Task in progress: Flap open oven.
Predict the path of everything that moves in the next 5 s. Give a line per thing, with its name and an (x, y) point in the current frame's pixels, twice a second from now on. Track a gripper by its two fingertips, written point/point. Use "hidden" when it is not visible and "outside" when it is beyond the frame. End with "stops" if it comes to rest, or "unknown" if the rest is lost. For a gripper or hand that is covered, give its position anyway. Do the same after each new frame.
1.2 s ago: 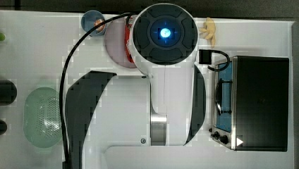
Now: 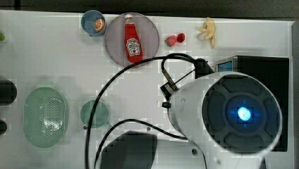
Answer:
blue oven door with black handle: (224, 97) (224, 97) (224, 97) (224, 97) (224, 97) (224, 97) (220, 96) (209, 96) (200, 95) stops
gripper: (180, 114)/(174, 104) (198, 119)/(192, 111) (226, 116)/(219, 111) (235, 106)/(226, 104) (232, 103)/(224, 101) (230, 101)/(223, 100) (224, 99)/(216, 99) (199, 95)/(192, 95) (182, 98)/(177, 98) (180, 96)/(175, 96) (169, 79)/(163, 75)

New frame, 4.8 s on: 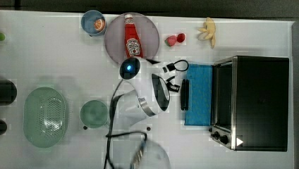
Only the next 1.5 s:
gripper: (174, 89)/(168, 87) (172, 68)/(165, 62) (174, 100)/(167, 93) (177, 102)/(171, 93)

